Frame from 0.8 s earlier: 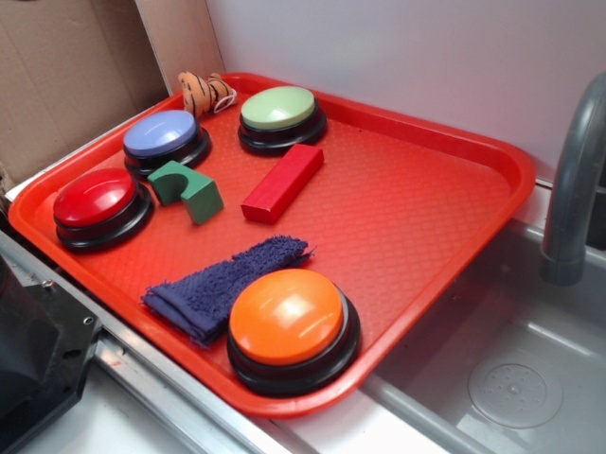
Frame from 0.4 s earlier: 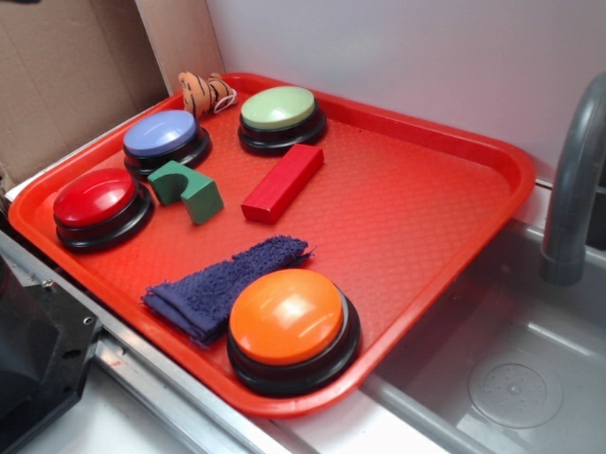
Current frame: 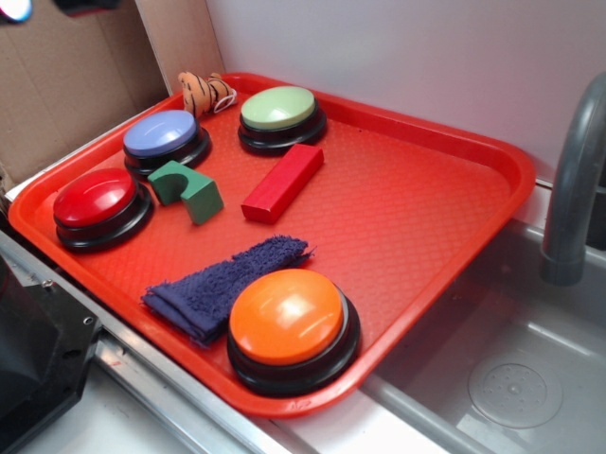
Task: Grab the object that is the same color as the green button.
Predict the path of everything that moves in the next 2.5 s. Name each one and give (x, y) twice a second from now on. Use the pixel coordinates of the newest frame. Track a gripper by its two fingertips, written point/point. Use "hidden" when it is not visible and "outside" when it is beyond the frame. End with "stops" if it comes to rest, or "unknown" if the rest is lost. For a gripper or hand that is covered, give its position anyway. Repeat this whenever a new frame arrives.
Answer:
green arch block: (187, 191) (187, 191) (187, 191) (189, 191) (187, 166) (166, 110)
robot's right gripper: (32, 27)/(103, 16) (121, 101)/(199, 73) (177, 181)/(239, 149) (186, 221)/(243, 189) (198, 210)/(232, 194) (177, 138)/(214, 130)

